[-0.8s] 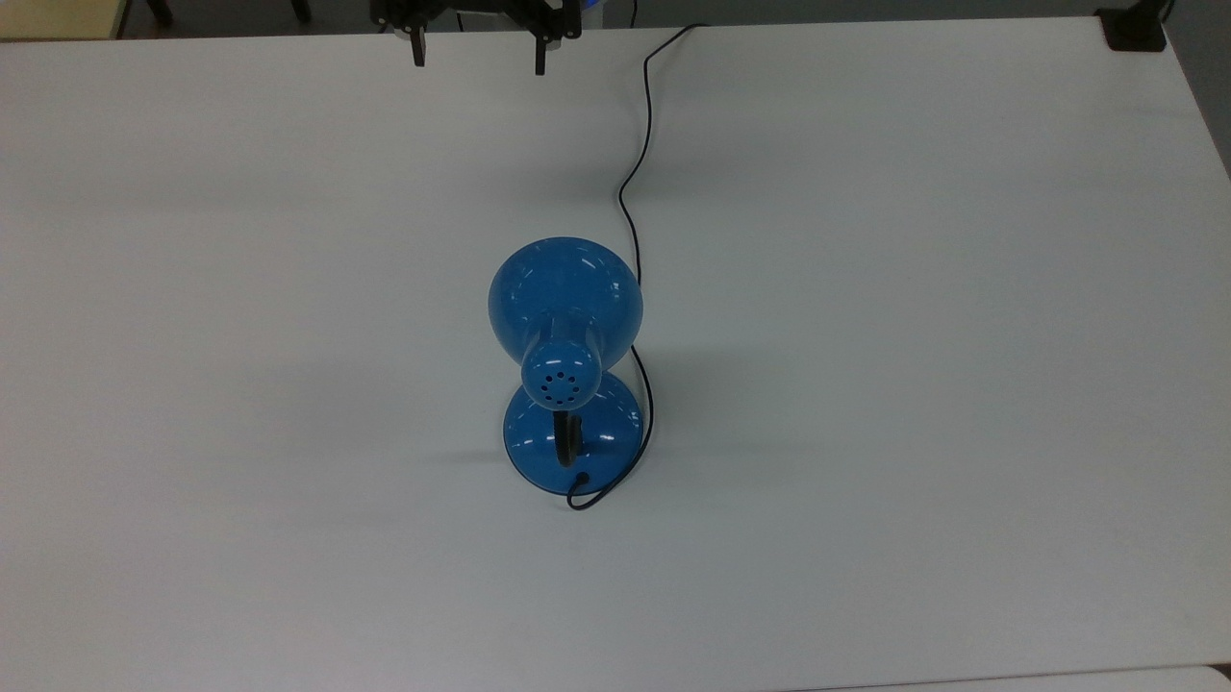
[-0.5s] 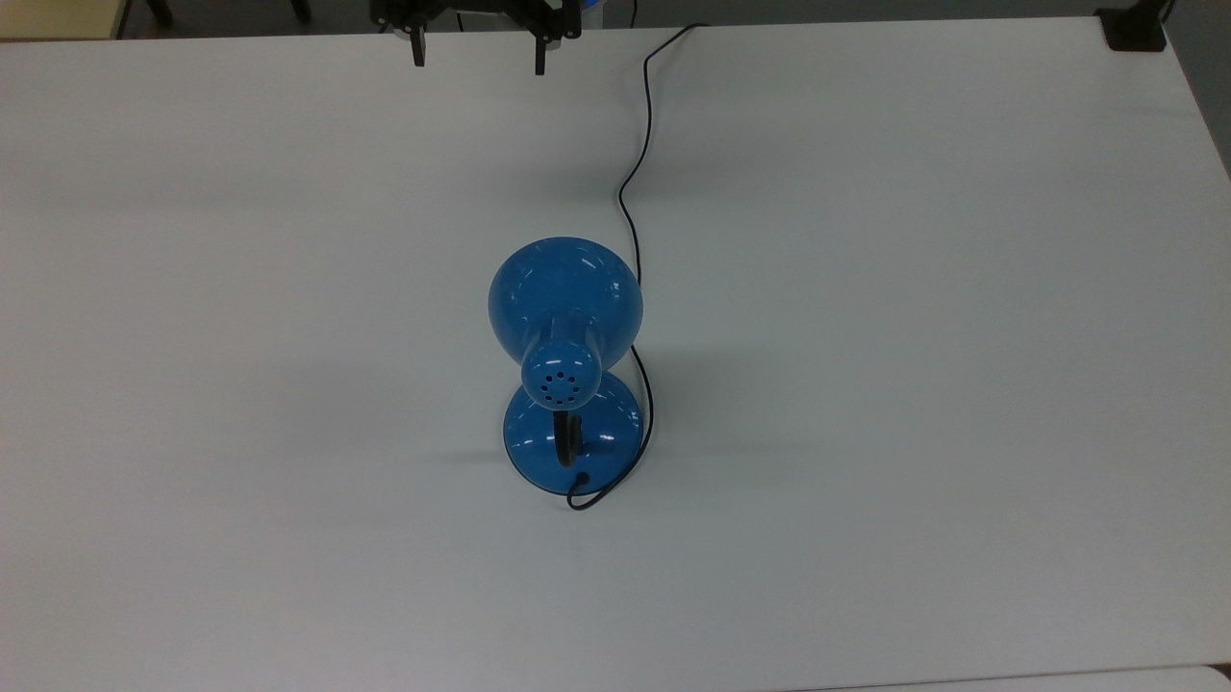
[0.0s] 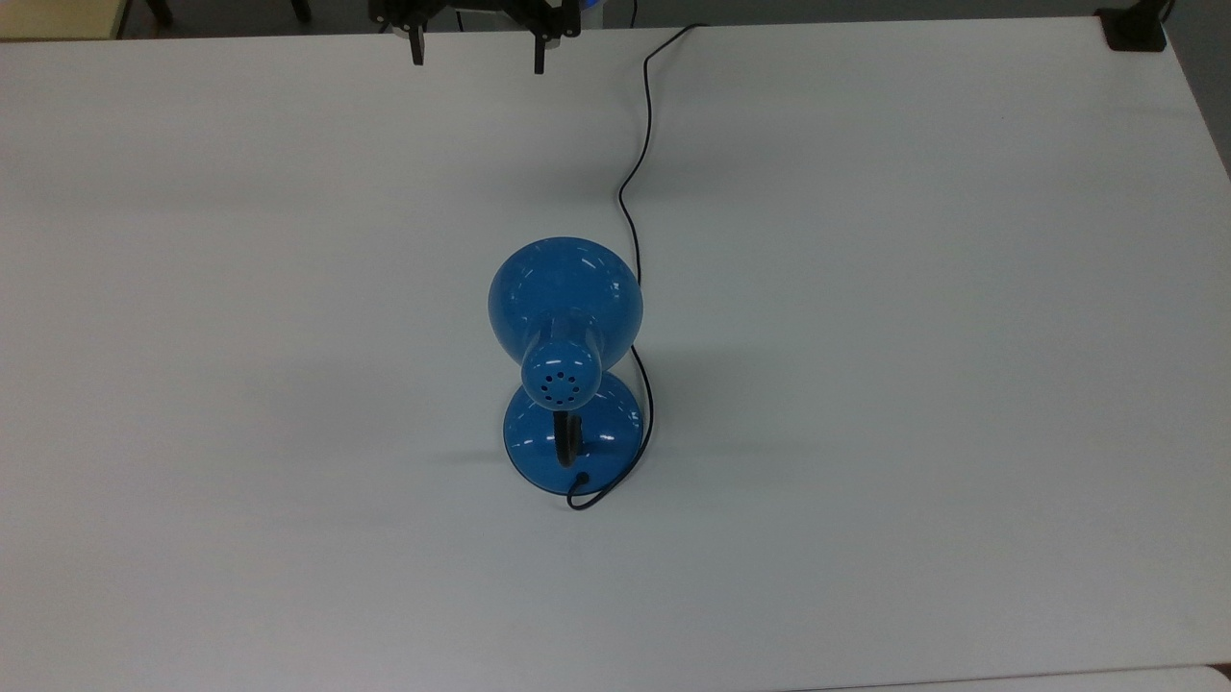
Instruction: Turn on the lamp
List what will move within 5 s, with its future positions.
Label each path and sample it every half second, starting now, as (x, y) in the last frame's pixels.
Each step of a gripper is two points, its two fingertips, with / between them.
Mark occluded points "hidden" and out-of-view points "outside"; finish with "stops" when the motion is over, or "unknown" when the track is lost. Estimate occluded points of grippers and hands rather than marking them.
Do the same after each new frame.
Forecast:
black robot gripper: (417, 63)/(539, 71) (436, 71)/(522, 79) (457, 79)/(504, 83) (477, 87)/(487, 87) (481, 89)/(490, 89) (487, 104)/(496, 104) (497, 138)/(507, 138) (522, 183)/(530, 183) (550, 235)/(557, 235) (564, 297)/(571, 297) (565, 352)/(573, 352)

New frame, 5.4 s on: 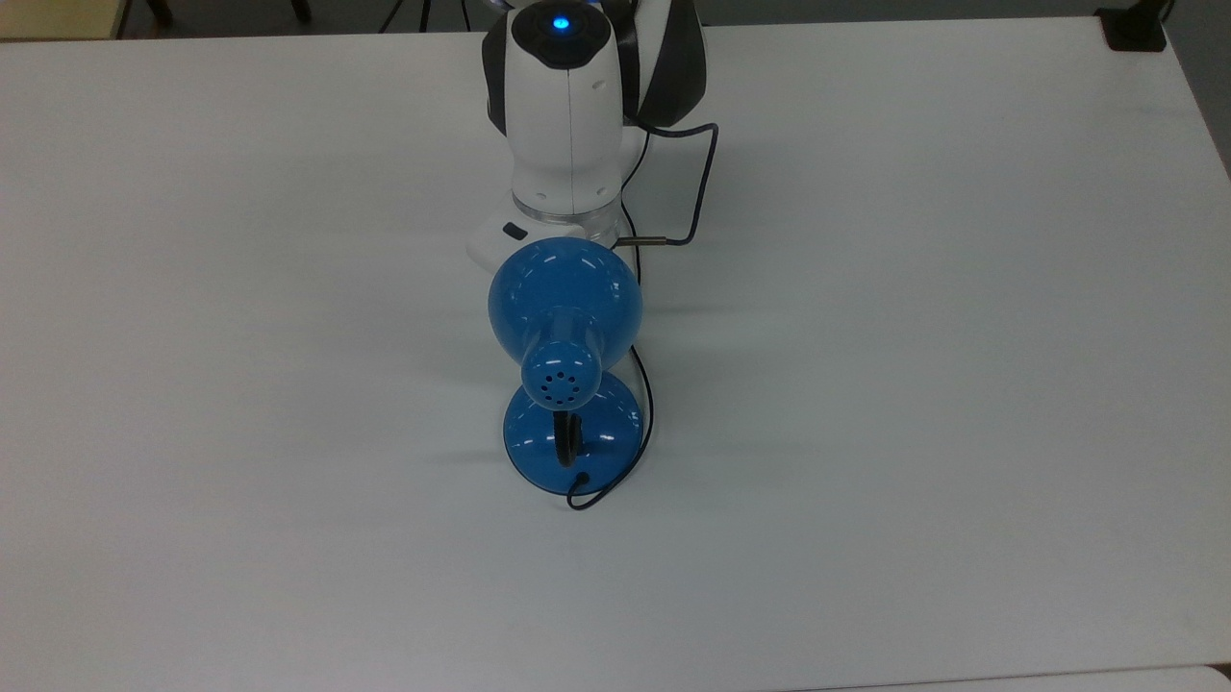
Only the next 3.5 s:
black robot gripper: (560, 369)/(567, 369) (555, 377)/(563, 377) (553, 381)/(561, 381) (548, 372)/(556, 372) (534, 301)/(542, 301) (518, 191)/(527, 191) (486, 129)/(530, 134) (439, 90)/(550, 104)

